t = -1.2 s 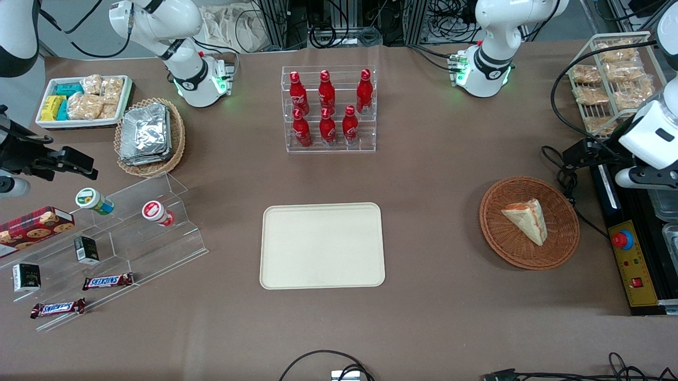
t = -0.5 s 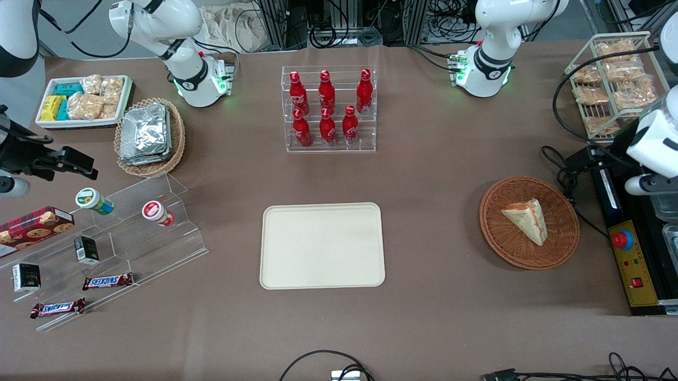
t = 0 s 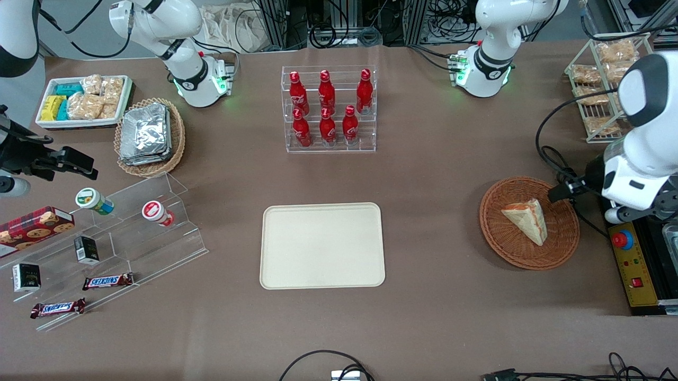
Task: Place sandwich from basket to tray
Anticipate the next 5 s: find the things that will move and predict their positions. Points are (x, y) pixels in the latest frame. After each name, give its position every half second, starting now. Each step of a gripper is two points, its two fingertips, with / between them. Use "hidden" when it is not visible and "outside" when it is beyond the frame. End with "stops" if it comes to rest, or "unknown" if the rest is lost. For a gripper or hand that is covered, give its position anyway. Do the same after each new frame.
triangular sandwich: (528, 220) (528, 220) (528, 220) (528, 220) (528, 220) (528, 221) (528, 223) (525, 218) (493, 223) (451, 230) (403, 241)
gripper: (552, 198)/(585, 186) (532, 215)/(557, 198) (536, 216)/(556, 198) (530, 220)/(547, 202) (524, 224)/(541, 205) (519, 224)/(533, 209) (523, 218)/(529, 213) (523, 209)/(530, 207) (490, 210)/(498, 210) (453, 210)/(461, 211) (397, 225)/(405, 224)

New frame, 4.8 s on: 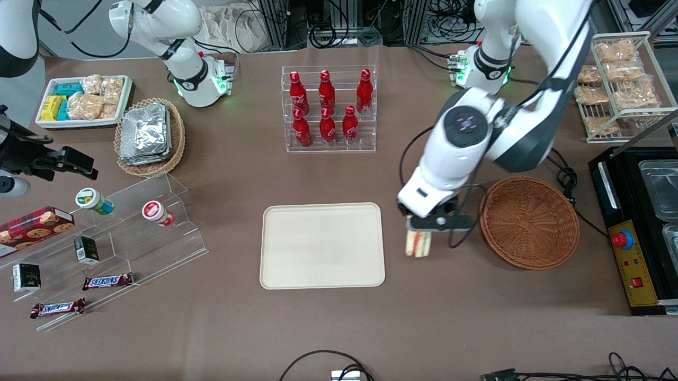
triangular sandwich: (418, 238) (380, 245) (371, 242) (363, 239) stops
gripper: (416, 219)/(425, 219) (379, 230)/(386, 230) (365, 229)/(372, 229) (359, 230)/(366, 230) (356, 231)/(371, 231) (348, 233)/(376, 231) (364, 239)/(394, 232) (420, 249)/(455, 235) (481, 239)/(521, 227) (515, 229)/(557, 220) (560, 203)/(606, 201)

